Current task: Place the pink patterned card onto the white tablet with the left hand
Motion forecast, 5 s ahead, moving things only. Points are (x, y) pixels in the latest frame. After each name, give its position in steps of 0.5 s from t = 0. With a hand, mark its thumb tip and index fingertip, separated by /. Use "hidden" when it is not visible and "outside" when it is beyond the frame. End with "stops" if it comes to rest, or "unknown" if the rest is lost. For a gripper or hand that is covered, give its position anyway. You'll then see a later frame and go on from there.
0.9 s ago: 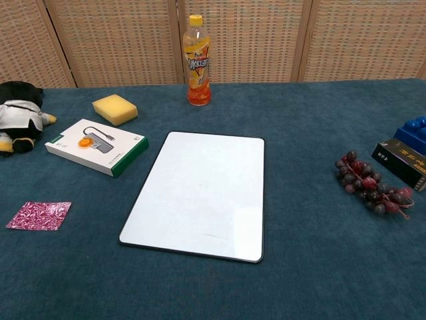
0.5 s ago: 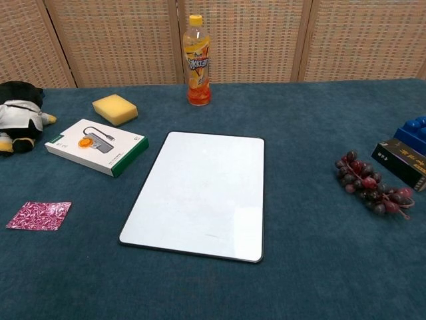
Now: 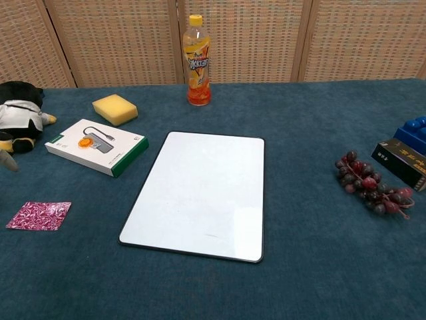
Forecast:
pink patterned card: (39, 216) (39, 216) (39, 216) (39, 216) (39, 218) (40, 213) (40, 205) (68, 172) (140, 152) (181, 175) (185, 186)
left robot hand: (0, 212)/(16, 169) (17, 228)/(40, 186) (25, 233)/(46, 193) (32, 235)/(53, 197) (32, 233)/(51, 202) (31, 227)/(49, 199) (30, 217)/(48, 191) (58, 184)/(75, 159) (131, 164)/(146, 141) (171, 180)/(189, 145) (143, 159)/(163, 108)

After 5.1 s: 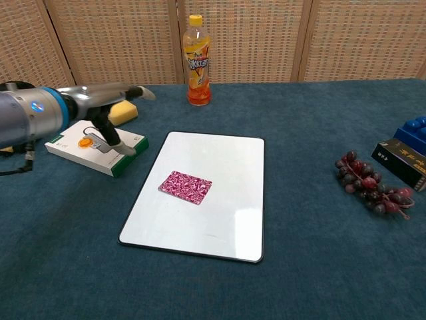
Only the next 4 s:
round orange magnet: (85, 143) (85, 143) (85, 143) (85, 143) (85, 142) (84, 140) (112, 131) (163, 150) (183, 174)
left robot hand: (134, 153)/(154, 98) (61, 147)/(74, 129) (61, 145)/(74, 129) (74, 146)/(86, 132) (82, 149)/(91, 136) (82, 146)/(88, 134) (110, 138)/(117, 126) (159, 158)/(169, 145) (179, 181)/(189, 168)

